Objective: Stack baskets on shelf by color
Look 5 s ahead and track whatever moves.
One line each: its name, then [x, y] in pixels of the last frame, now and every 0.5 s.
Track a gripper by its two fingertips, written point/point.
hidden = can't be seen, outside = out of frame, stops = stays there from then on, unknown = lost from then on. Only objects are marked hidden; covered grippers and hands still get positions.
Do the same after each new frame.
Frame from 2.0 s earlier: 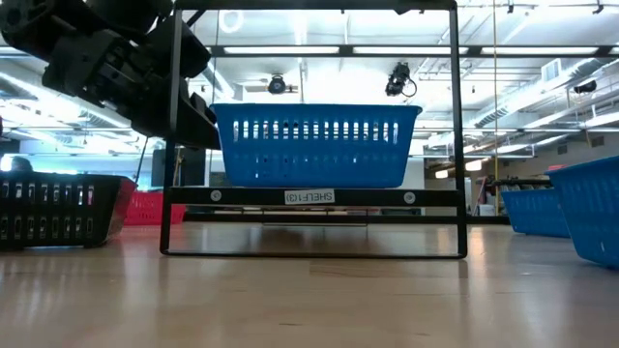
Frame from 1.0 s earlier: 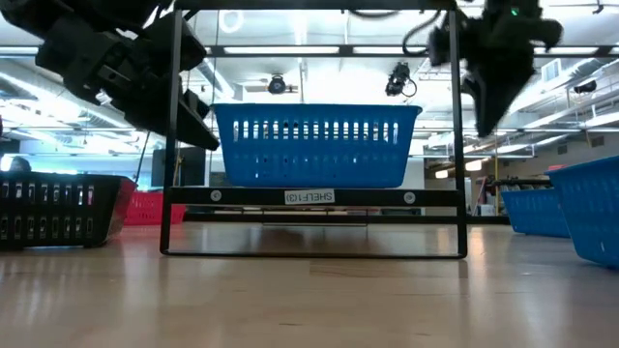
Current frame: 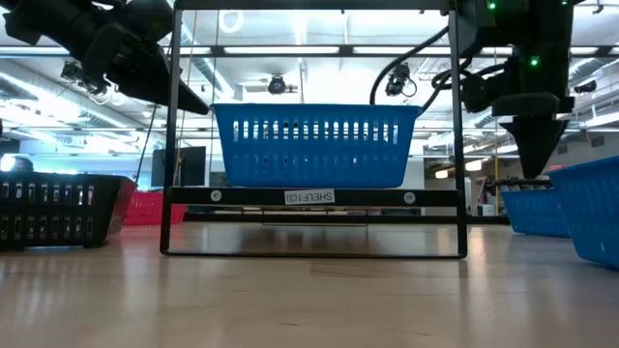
blue plastic basket: [315, 145] [315, 145] [315, 145] [315, 145] [315, 145] [304, 144] [295, 142] [300, 143] [309, 144] [312, 144] [304, 144]
blue plastic basket: [548, 213] [549, 212] [528, 202] [473, 151] [411, 92] [376, 63] [359, 50] [344, 63] [332, 95] [327, 107] [314, 105]
robot's right gripper: [530, 177]/[536, 173] [556, 205]/[559, 200] [551, 205]/[551, 205] [478, 121]/[478, 121] [406, 37]/[406, 39] [388, 30]/[388, 31] outside outside [386, 15]/[381, 31] [398, 79]/[397, 88] [387, 97]/[384, 106]

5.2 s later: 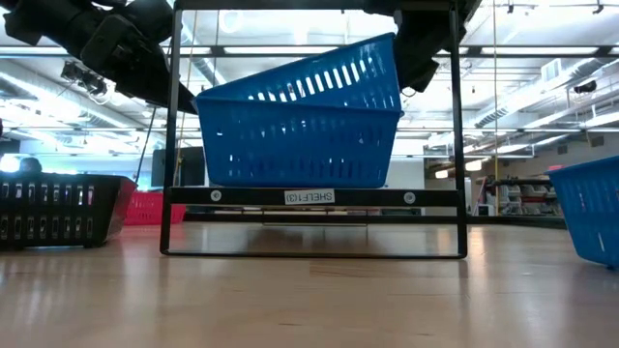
blue plastic basket: [298, 144] [295, 144] [292, 142] [292, 142] [296, 142] [306, 142] [313, 142] [320, 142] [326, 142] stops
blue plastic basket: [306, 103] [296, 109] [292, 133] [292, 133] [296, 133] [306, 133] [313, 133] [320, 133] [326, 132] stops
robot's left gripper: [208, 112]/[206, 111] [208, 112]/[207, 111] [208, 113]/[206, 111] [179, 147]/[172, 144] [213, 151]/[207, 149] [220, 138]/[215, 135] [243, 145]/[239, 143] [224, 162]/[222, 161] [162, 159]/[160, 156] [83, 176]/[83, 177] [70, 171]/[65, 175]
robot's right gripper: [382, 85]/[379, 96] [383, 98]/[379, 108] [391, 60]/[387, 72] [395, 63]/[395, 68] [393, 67]/[397, 68] [396, 76]/[400, 76] [395, 75]/[399, 76] [395, 76]/[399, 77] [396, 77]/[400, 78] [396, 77]/[398, 76] [389, 76]/[391, 75]

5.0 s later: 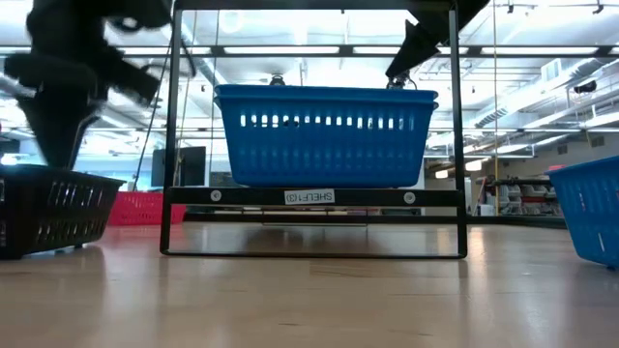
black plastic basket: [46, 210] [46, 210] [55, 210] [89, 189] [171, 113] [271, 64] [309, 72] [317, 74] [315, 93] [313, 104] hidden
robot's left gripper: [70, 171]/[65, 175] [52, 181]/[26, 182] [60, 215]/[45, 218] [119, 183]/[118, 183] [199, 104]/[199, 104] [277, 78]/[277, 78] [310, 88]/[310, 88] [315, 100]/[315, 99] [310, 116]/[310, 115] stops
robot's right gripper: [389, 76]/[391, 75] [394, 77]/[396, 77] [394, 76]/[396, 77] [394, 76]/[396, 77] [394, 77]/[396, 77] [393, 76]/[396, 77] [423, 58]/[425, 60] [438, 65]/[440, 66] [439, 65]/[441, 66] [438, 65]/[440, 66] [434, 61]/[436, 63]

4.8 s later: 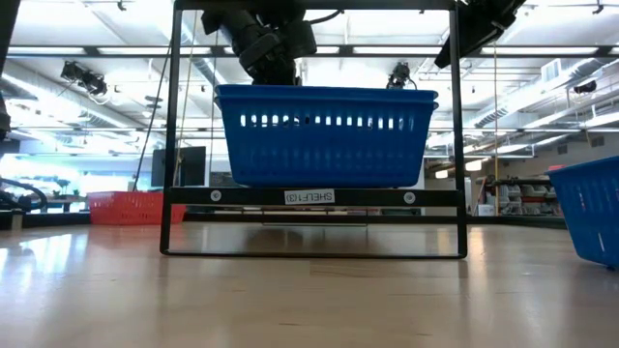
robot's left gripper: [307, 120]/[306, 118] [306, 120]/[305, 118] [303, 145]/[302, 143] [302, 156]/[301, 155] [290, 122]/[289, 122] [204, 113]/[205, 112] [180, 125]/[186, 127] [161, 173]/[170, 177] [153, 194]/[163, 197] [153, 192]/[161, 194] [149, 198]/[154, 200]
robot's right gripper: [438, 64]/[440, 66] [430, 58]/[432, 60] [426, 55]/[428, 58] [424, 74]/[425, 75] [425, 74]/[426, 75] [424, 74]/[426, 76] [419, 102]/[421, 102] stops

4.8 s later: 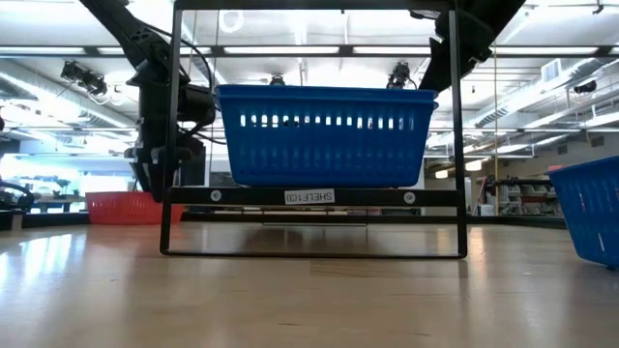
red plastic basket: [134, 208] [162, 208] [174, 180] [239, 114] [279, 112] [314, 126] [307, 136] hidden hidden hidden hidden
robot's left gripper: [152, 196]/[159, 199] [154, 199]/[154, 199] [161, 165]/[160, 165] [214, 102]/[213, 102] [267, 108]/[267, 108] [301, 123]/[301, 124] [296, 135]/[296, 136] [297, 142]/[297, 144] [294, 144]/[293, 146] [288, 146]/[287, 149] [268, 154]/[265, 158]

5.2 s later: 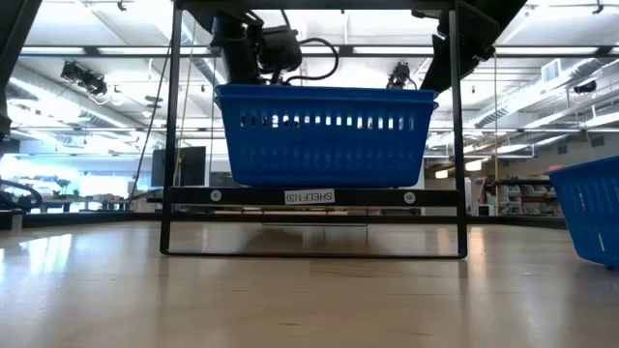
robot's left gripper: [264, 155]/[262, 159] [259, 163]/[257, 166] [272, 165]/[270, 168] [259, 165]/[256, 169] [231, 164]/[228, 167] [231, 146]/[230, 146] [230, 146]/[229, 147] [231, 146]/[229, 147] [231, 164]/[231, 165] [256, 173]/[255, 174] [265, 169]/[264, 171]
robot's right gripper: [418, 103]/[419, 103] [418, 103]/[419, 103] [418, 103]/[419, 103] [418, 103]/[419, 103] [410, 136]/[413, 132] [381, 150]/[384, 148] [371, 172]/[374, 170] [364, 166]/[367, 166] [374, 173]/[377, 171] [370, 169]/[373, 168] [370, 170]/[373, 168]

